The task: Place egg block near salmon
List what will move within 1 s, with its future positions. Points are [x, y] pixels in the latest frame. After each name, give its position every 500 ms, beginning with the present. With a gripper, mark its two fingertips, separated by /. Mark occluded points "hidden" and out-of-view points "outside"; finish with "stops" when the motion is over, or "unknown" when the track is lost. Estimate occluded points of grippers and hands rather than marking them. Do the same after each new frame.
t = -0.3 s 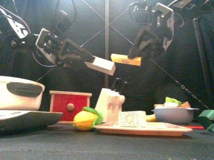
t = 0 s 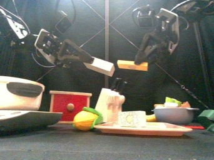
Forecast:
yellow block: [132, 65] [184, 93] hidden
right gripper: [137, 64]/[140, 65] [188, 91]/[190, 92] outside

